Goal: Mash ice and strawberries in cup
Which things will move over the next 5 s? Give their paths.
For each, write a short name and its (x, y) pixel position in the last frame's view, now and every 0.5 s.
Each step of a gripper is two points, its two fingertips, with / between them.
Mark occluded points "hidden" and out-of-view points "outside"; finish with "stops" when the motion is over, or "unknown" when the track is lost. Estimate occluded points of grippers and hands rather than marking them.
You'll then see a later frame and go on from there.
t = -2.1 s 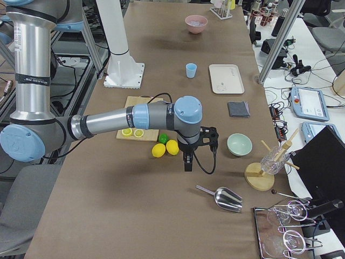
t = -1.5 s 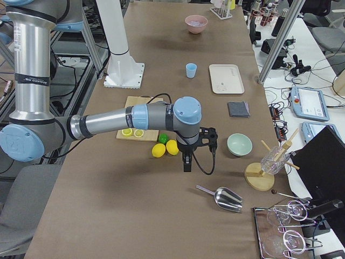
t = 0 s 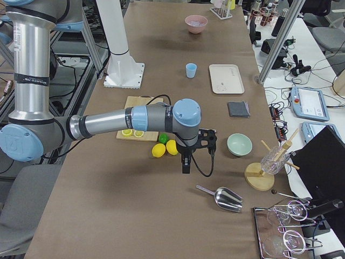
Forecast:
robot's left gripper: outside outside outside outside outside outside outside outside outside/(200, 3) (200, 9)/(201, 14) (198, 18)/(199, 22)

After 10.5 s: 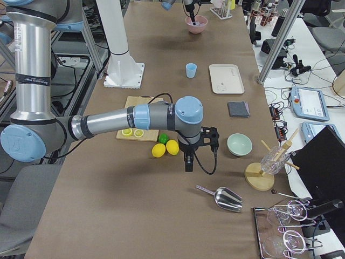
clear ice cube: (194, 25) (194, 25) (194, 25) (196, 20) (201, 15) (209, 12) (201, 33) (196, 45) hidden hidden hidden
robot's left gripper: (194, 25)/(195, 27) (194, 25)/(194, 28) (194, 26)/(194, 28) (194, 24)/(194, 25) (202, 13)/(202, 15) (209, 13)/(210, 13) (204, 33)/(205, 33) (193, 53)/(193, 54) (193, 60)/(193, 61) (192, 64)/(192, 65) (192, 63)/(193, 65)

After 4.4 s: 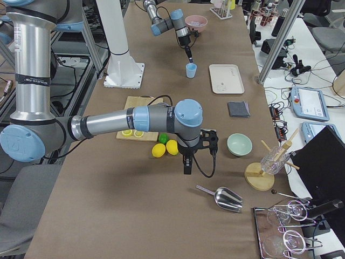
robot's left gripper: (192, 64)/(192, 65) (192, 64)/(192, 66) (196, 54)/(197, 57) (201, 30)/(202, 36) (200, 10)/(201, 15) (194, 6)/(196, 11) (199, 11)/(200, 16) (201, 16)/(202, 21) (200, 17)/(201, 22) stops
robot's right gripper: (187, 152)/(188, 171) (188, 152)/(188, 171) (191, 150)/(192, 169) (194, 144)/(196, 164) (193, 140)/(194, 159) (194, 139)/(195, 158) stops

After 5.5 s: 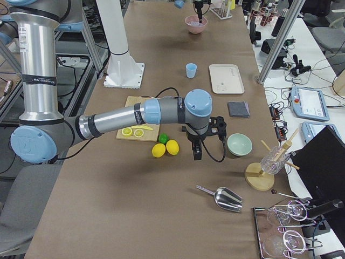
clear ice cube: (198, 25) (198, 25) (198, 25) (198, 25) (198, 25) (198, 25) (198, 25) (197, 24) (199, 20) (202, 18) (204, 16)
robot's left gripper: (199, 20)/(200, 25) (198, 22)/(199, 27) (198, 23)/(199, 27) (198, 23)/(198, 28) (198, 23)/(198, 28) (198, 24)/(198, 28) (198, 26)/(198, 28) (197, 25)/(197, 27) (199, 20)/(199, 22) (200, 14)/(201, 16) (204, 20)/(205, 20)

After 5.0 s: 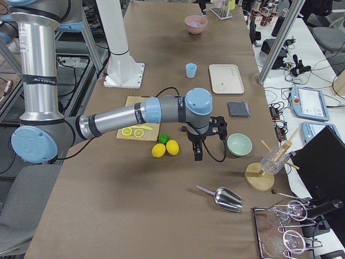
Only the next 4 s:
clear ice cube: (204, 15) (200, 31) (195, 47) (192, 57) (192, 62) hidden hidden hidden hidden
robot's left gripper: (204, 19)/(205, 19) (201, 36)/(202, 37) (194, 51)/(195, 52) (192, 59)/(193, 60) (191, 63)/(193, 64) (192, 64)/(193, 65) (192, 61)/(194, 63) (196, 48)/(199, 50) (203, 27)/(206, 30)
robot's right gripper: (195, 140)/(197, 158) (194, 140)/(196, 159) (194, 140)/(196, 159) (194, 141)/(196, 159) (194, 141)/(196, 160) (194, 142)/(195, 161) (196, 140)/(198, 159) (209, 118)/(213, 134) (211, 100)/(218, 114)

